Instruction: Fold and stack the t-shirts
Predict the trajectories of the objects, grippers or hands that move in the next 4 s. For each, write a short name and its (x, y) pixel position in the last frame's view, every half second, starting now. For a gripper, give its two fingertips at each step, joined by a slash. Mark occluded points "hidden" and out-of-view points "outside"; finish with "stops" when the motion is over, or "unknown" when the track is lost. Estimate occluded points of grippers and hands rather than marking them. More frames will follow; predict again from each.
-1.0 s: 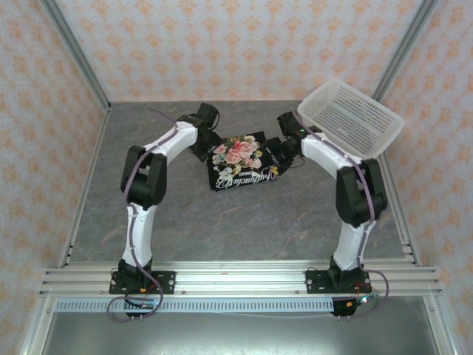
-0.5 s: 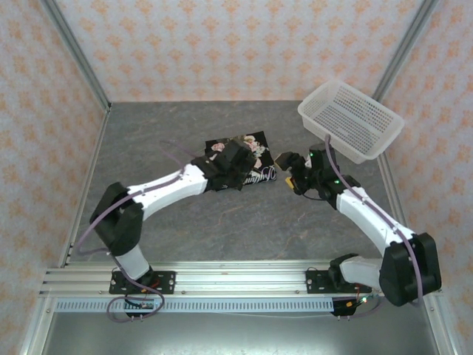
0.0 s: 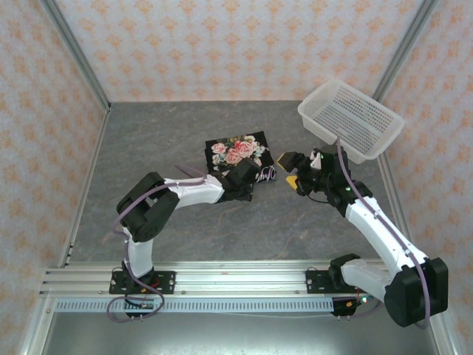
black floral t-shirt: (241, 160) (236, 154) (185, 138) (154, 129) stops
robot's left gripper: (249, 191)/(253, 176) (249, 177)/(249, 174) (200, 156)/(200, 156) (160, 146)/(161, 145) (155, 147)/(158, 143) (128, 137)/(148, 117) (103, 175)/(131, 160) (134, 169)/(160, 163) (133, 166)/(160, 160)
robot's right gripper: (276, 165)/(287, 176) (276, 171)/(287, 183) (276, 172)/(286, 184) (275, 173)/(286, 186) (272, 164)/(282, 176) (283, 145)/(302, 156) (325, 166)/(354, 175) (325, 175)/(352, 179) (324, 168)/(350, 172)

